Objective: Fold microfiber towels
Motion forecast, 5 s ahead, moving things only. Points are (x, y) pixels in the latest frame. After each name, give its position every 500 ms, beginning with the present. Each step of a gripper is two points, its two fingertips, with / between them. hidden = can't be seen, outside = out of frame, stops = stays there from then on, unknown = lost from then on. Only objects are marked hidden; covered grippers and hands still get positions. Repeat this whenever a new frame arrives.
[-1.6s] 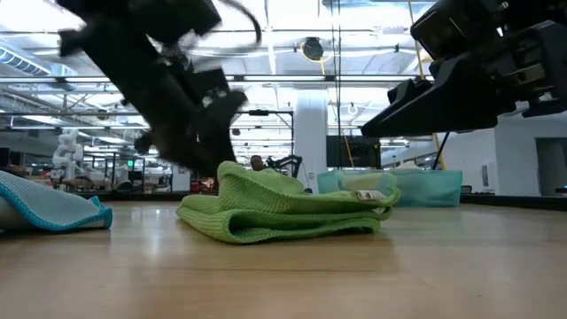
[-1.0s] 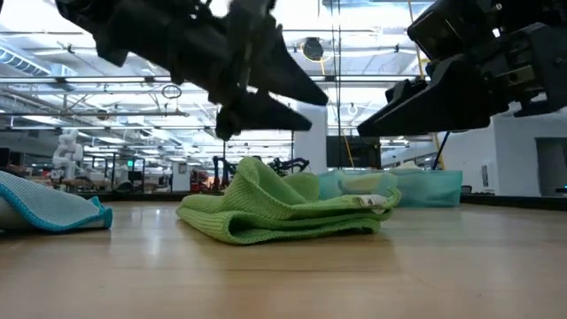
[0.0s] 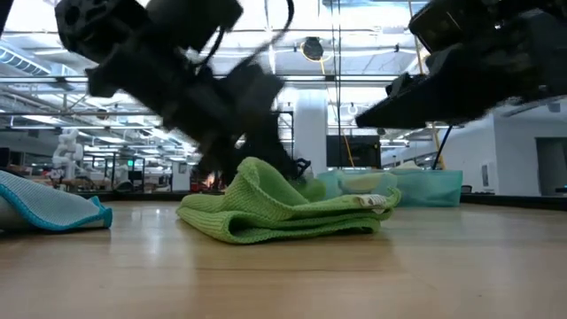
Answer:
green microfiber towel: (285, 206) (285, 206) (288, 205) (296, 204) (303, 205) (303, 205) (304, 205) (310, 204) (316, 204) (316, 202) (312, 200)
robot's left gripper: (285, 192)/(304, 184) (271, 130)/(285, 114) (203, 218)/(214, 224) (215, 223)/(223, 231) (220, 222)/(228, 230) (220, 222)/(228, 230) (221, 222)/(229, 229) (223, 222)/(232, 228) (223, 222)/(232, 228) (223, 222)/(232, 228) (228, 220)/(239, 226)
robot's right gripper: (369, 122)/(357, 127) (318, 152)/(318, 165) (285, 156)/(284, 169) (292, 147)/(290, 172) (297, 172)/(296, 197) (337, 146)/(319, 179) (312, 176)/(314, 197) (310, 185)/(301, 210) (435, 186)/(410, 212) (459, 144)/(432, 165) (434, 95)/(411, 120)

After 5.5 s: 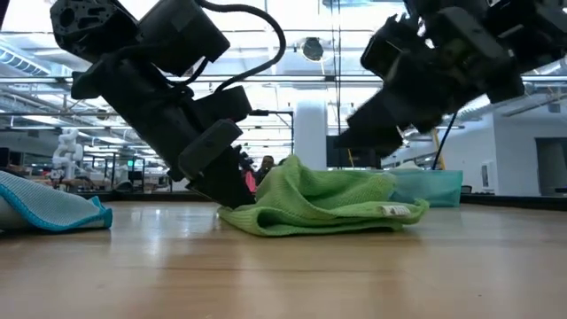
green microfiber towel: (321, 200) (321, 200) (321, 200) (324, 192) (329, 192) (332, 196) (332, 199) (332, 205) (330, 212) (327, 214) (320, 213)
robot's left gripper: (241, 217)/(251, 222) (242, 217)/(252, 223) (243, 217)/(252, 222) (244, 216)/(253, 222) (247, 214)/(256, 219) (265, 140)/(273, 134) (282, 162)/(293, 148) (265, 202)/(258, 185) (250, 178)/(261, 174) (231, 207)/(243, 204) (227, 211)/(228, 212)
robot's right gripper: (344, 125)/(335, 144) (361, 169)/(353, 177) (374, 193)/(371, 199) (373, 178)/(373, 178) (415, 130)/(414, 131) (449, 118)/(420, 130) (390, 87)/(376, 99) (375, 103)/(368, 112) (291, 170)/(286, 177) (288, 154)/(283, 163) (326, 144)/(328, 150)

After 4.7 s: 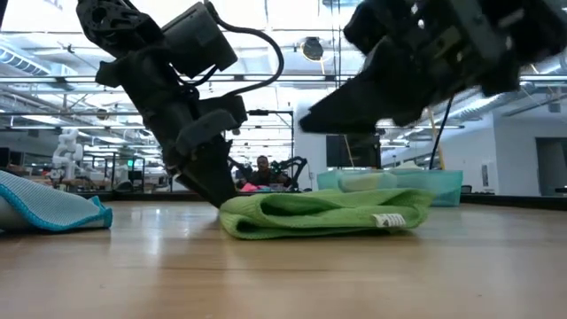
green microfiber towel: (325, 214) (320, 212) (322, 209) (316, 194) (327, 186) (321, 173) (315, 176) (317, 178) (320, 178) (324, 179) (326, 181)
robot's left gripper: (227, 210)/(237, 208) (234, 207)/(234, 207) (243, 198)/(243, 199) (251, 158)/(251, 158) (259, 102)/(258, 102) (262, 131)/(263, 131) (259, 148)/(259, 148) (272, 152)/(272, 152) (278, 132)/(278, 132) (271, 139)/(271, 140) (285, 143)/(285, 143)
robot's right gripper: (304, 122)/(298, 131) (314, 150)/(319, 160) (322, 208)/(324, 212) (318, 168)/(318, 168) (333, 147)/(332, 147) (331, 135)/(331, 134) (336, 151)/(336, 150) (333, 143)/(333, 143) (338, 152)/(338, 152) (337, 141)/(337, 141) (340, 146)/(340, 146)

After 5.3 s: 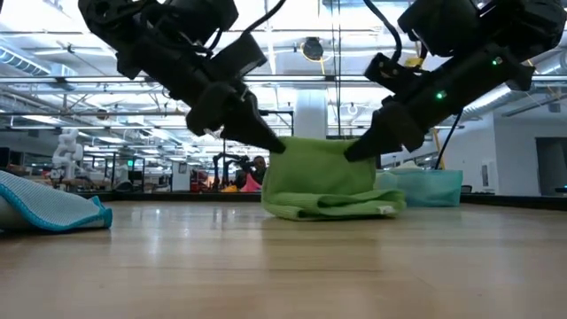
green microfiber towel: (328, 182) (335, 183) (341, 184) (341, 185) (345, 193) (347, 199) (347, 199) (361, 200) (361, 188) (349, 176) (340, 170)
robot's left gripper: (281, 152)/(281, 152) (305, 154)/(305, 154) (321, 136)/(323, 129) (307, 121)/(310, 114) (336, 165)/(343, 159) (377, 144)/(386, 134) (302, 197)/(323, 184) (310, 232)/(345, 207) (332, 197)/(334, 197) (324, 139)/(324, 140) (318, 147)/(318, 148)
robot's right gripper: (346, 158)/(346, 158) (352, 169)/(352, 166) (364, 179)/(360, 169) (407, 174)/(395, 166) (436, 170)/(424, 175) (431, 202)/(428, 202) (438, 168)/(431, 168) (432, 147)/(424, 146) (377, 121)/(372, 122) (351, 100)/(341, 114) (344, 132)/(320, 145)

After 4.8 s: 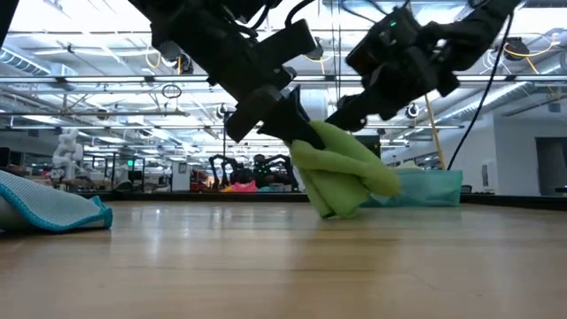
green microfiber towel: (341, 169) (338, 170) (338, 163) (357, 129) (349, 115) (356, 142) (349, 164) (353, 168) (354, 169) stops
robot's left gripper: (321, 144)/(321, 145) (317, 146)/(317, 147) (298, 153)/(302, 157) (276, 124)/(285, 132) (273, 127)/(282, 131) (282, 122)/(290, 124) (288, 122)/(296, 124) (286, 125)/(293, 127) (286, 125)/(294, 127) (287, 122)/(295, 123) (284, 125)/(292, 128)
robot's right gripper: (339, 112)/(322, 127) (352, 155)/(333, 160) (347, 144)/(347, 144) (369, 106)/(369, 106) (358, 103)/(359, 103) (361, 118)/(361, 119) (352, 148)/(353, 149) (352, 156)/(363, 163) (366, 135)/(379, 143) (356, 112)/(356, 112) (339, 166)/(339, 166)

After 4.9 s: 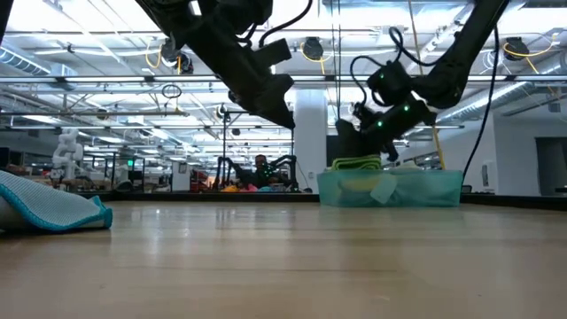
gray towel with blue trim: (43, 206) (43, 206) (43, 206) (43, 206) (43, 206) (43, 206) (43, 206) (44, 208) (89, 159) (125, 131) (133, 135)
robot's left gripper: (286, 124)/(293, 126) (285, 125)/(292, 128) (285, 125)/(292, 128) (249, 154)/(254, 158) (177, 177)/(179, 180) (83, 171)/(60, 173) (101, 206)/(90, 228) (108, 221)/(104, 231) (167, 91)/(167, 91) outside outside
robot's right gripper: (342, 159)/(342, 159) (348, 180)/(348, 180) (339, 164)/(339, 164) (353, 114)/(353, 114) (362, 111)/(362, 111) (364, 66)/(364, 66) (391, 54)/(391, 54) (401, 46)/(401, 46) (386, 41)/(386, 41) (307, 7)/(304, 24) outside/(236, 20)

